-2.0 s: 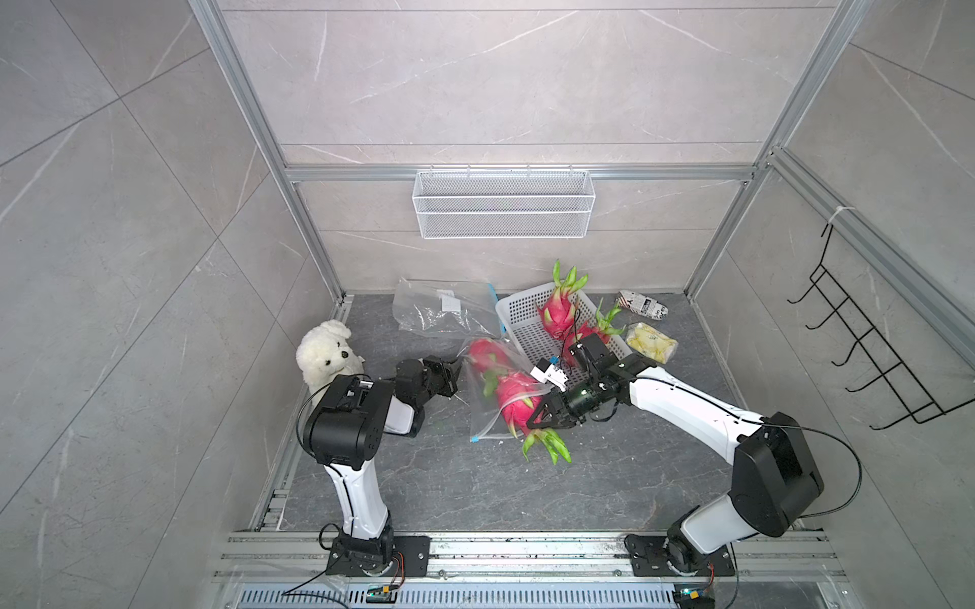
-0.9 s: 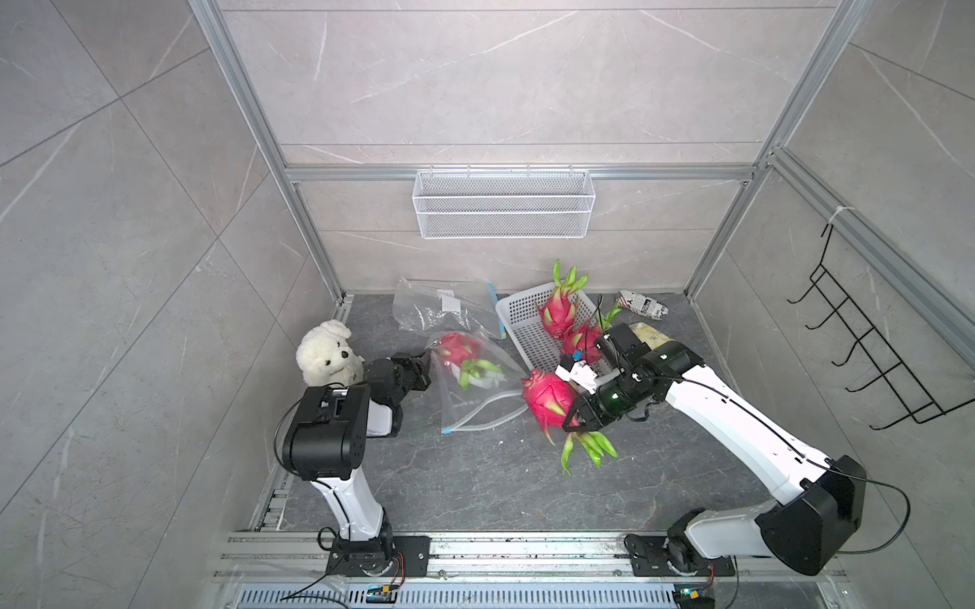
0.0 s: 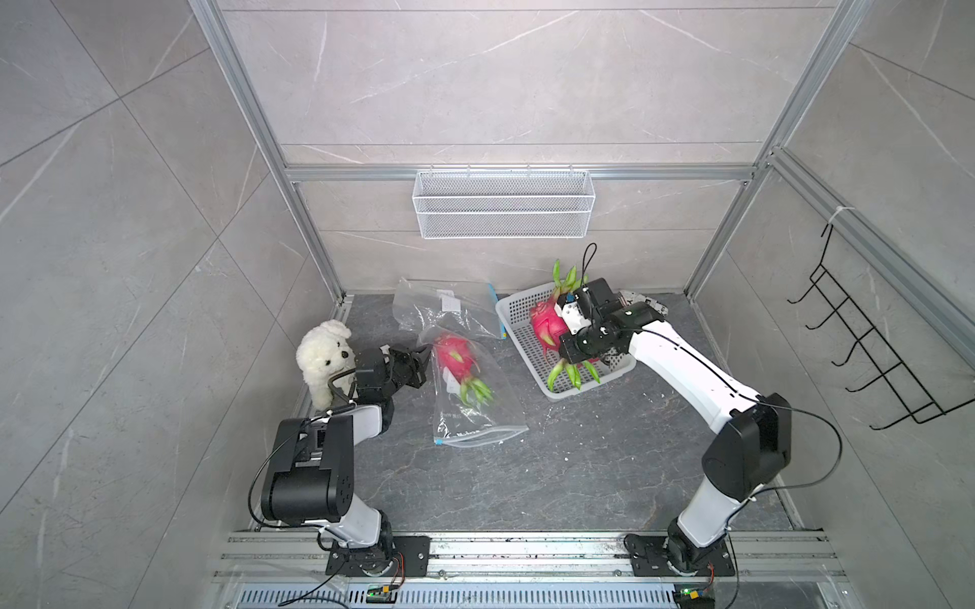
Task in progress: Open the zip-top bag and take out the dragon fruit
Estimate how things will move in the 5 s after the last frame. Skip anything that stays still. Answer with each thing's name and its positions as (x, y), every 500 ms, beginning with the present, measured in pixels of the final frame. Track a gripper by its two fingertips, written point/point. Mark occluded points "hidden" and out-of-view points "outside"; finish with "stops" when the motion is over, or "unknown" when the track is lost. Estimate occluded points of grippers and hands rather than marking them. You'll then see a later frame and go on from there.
pink dragon fruit: (554, 332) (532, 312) (529, 320) (532, 327) stops
clear zip-top bag: (471, 390) (472, 391) (471, 391) (471, 391) (471, 391) (468, 388) (464, 380) (463, 375) (464, 375) (465, 375) (459, 369)
robot's left gripper: (431, 346)/(431, 346) (432, 349)/(432, 349) (430, 348)/(430, 346) (433, 356)/(428, 339) (427, 381)/(429, 360) (446, 409)/(448, 402) (452, 386)/(452, 385) (453, 383)/(453, 382) (453, 377)/(453, 376) stops
robot's right gripper: (562, 352)/(569, 350) (542, 329)/(549, 327) (536, 337)/(548, 334) (544, 333)/(563, 327) (536, 385)/(554, 377) (508, 436)/(523, 424) (486, 445)/(498, 433) (480, 402)/(488, 395) (469, 395)/(477, 388) (463, 394)/(471, 388) (466, 365)/(483, 355)

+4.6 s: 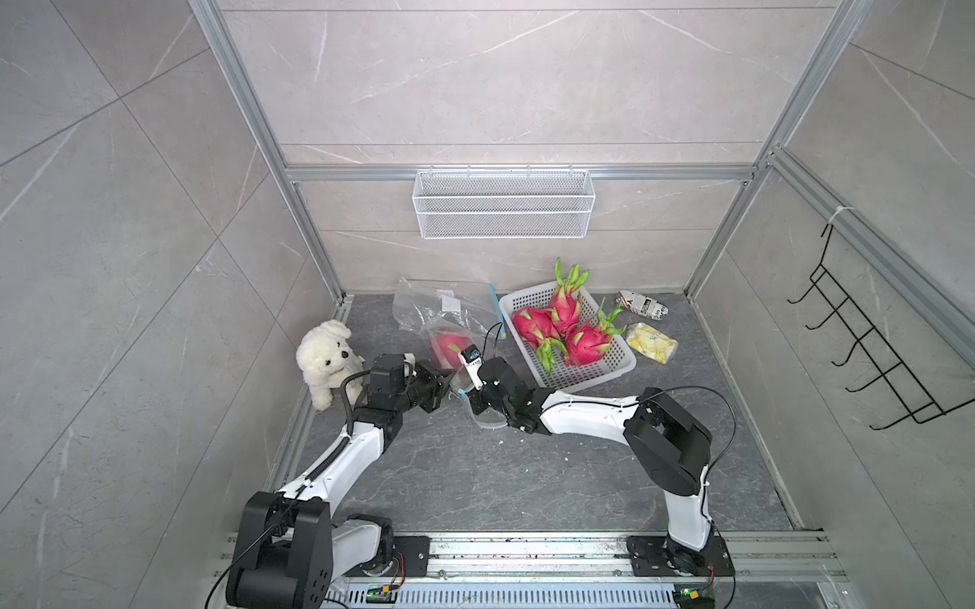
pink dragon fruit: (452, 353) (447, 353) (442, 352) (441, 357) (444, 368) (431, 369) (427, 371) (427, 371) (428, 369) (431, 367) (445, 380)
clear zip-top bag: (465, 375) (457, 368) (449, 360) (448, 361) (453, 370) (448, 372) (440, 378) (438, 371) (438, 366) (439, 364) (451, 374)
robot's left gripper: (456, 373)/(456, 372) (458, 373)/(458, 372) (458, 372)/(458, 372) (457, 386)/(461, 364) (428, 367)/(438, 341) (408, 351)/(426, 329) (411, 356)/(428, 335) (411, 356)/(427, 336) (411, 357)/(427, 337) (411, 362)/(427, 341) (414, 368)/(431, 347)
robot's right gripper: (462, 383)/(471, 377) (465, 363)/(482, 353) (463, 357)/(472, 351) (472, 371)/(473, 370) (479, 370)/(480, 370) (465, 370)/(470, 368) (454, 377)/(464, 372) (448, 365)/(462, 368) (444, 349)/(454, 358) (442, 348)/(443, 349) (454, 357)/(455, 357)

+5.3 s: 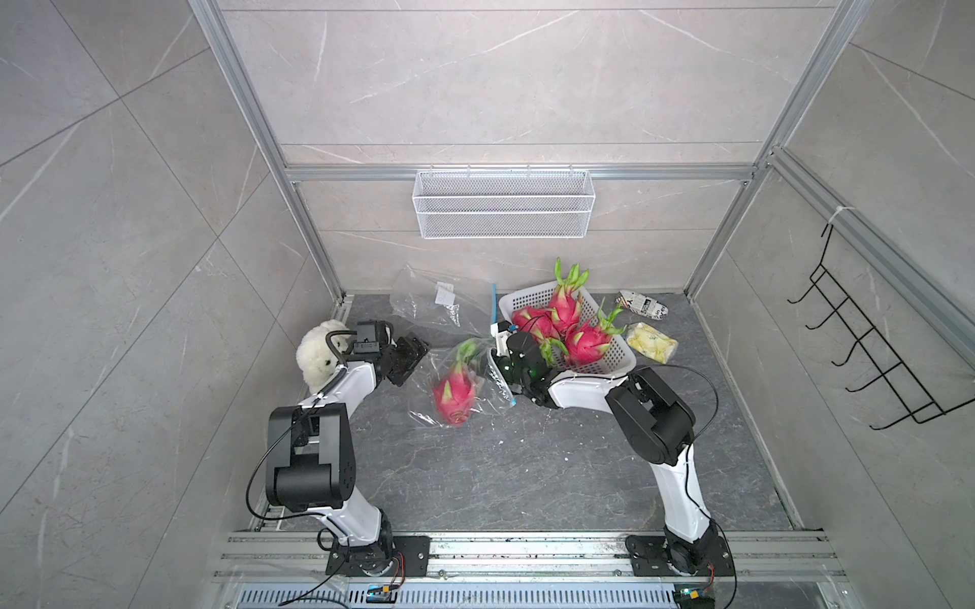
pink dragon fruit: (456, 390) (470, 384) (477, 387) (477, 392) (474, 390) (475, 393) (484, 394) (498, 387) (512, 366) (526, 338) (539, 315)
clear zip-top bag: (460, 382) (473, 379) (484, 379) (488, 382) (486, 382) (485, 385) (489, 387) (486, 379) (481, 370) (481, 365) (480, 362)
robot's left gripper: (414, 368)/(431, 346) (425, 376)/(440, 352) (457, 348)/(457, 347) (479, 359)/(479, 359) (481, 352)/(481, 351) (481, 347)/(481, 346) (453, 347)/(454, 347) (433, 353)/(433, 353) stops
robot's right gripper: (466, 360)/(467, 360) (483, 353)/(483, 353) (480, 354)/(481, 354) (482, 362)/(483, 361) (478, 360)/(483, 359) (480, 359)/(481, 359) (491, 368)/(492, 367) (511, 362)/(512, 362) (526, 340)/(527, 340) (538, 311)/(539, 311) (554, 293)/(555, 293)

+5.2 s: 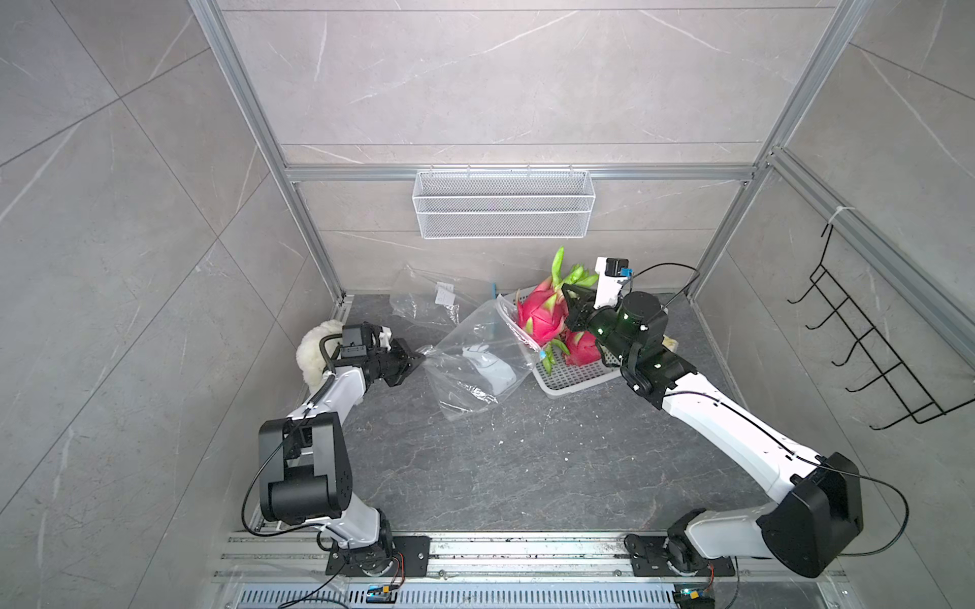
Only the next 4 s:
pink dragon fruit: (544, 308) (571, 282) (570, 311) (565, 348) (559, 361) stops
clear zip-top bag: (478, 361) (477, 387) (462, 388) (454, 387) stops
robot's left gripper: (423, 358)/(424, 357) (421, 360)/(421, 359) (396, 365)/(405, 348) (374, 358)/(395, 332) (374, 360)/(395, 334) (348, 375)/(379, 353) (370, 378)/(408, 375) (375, 391)/(411, 389) (370, 384)/(406, 381)
robot's right gripper: (565, 286)/(567, 285) (595, 259)/(597, 259) (592, 286)/(594, 286) (577, 331)/(578, 332) (571, 339)/(585, 341) (620, 327)/(647, 332) (638, 391)/(665, 394) (619, 379)/(652, 380) (618, 373)/(656, 375)

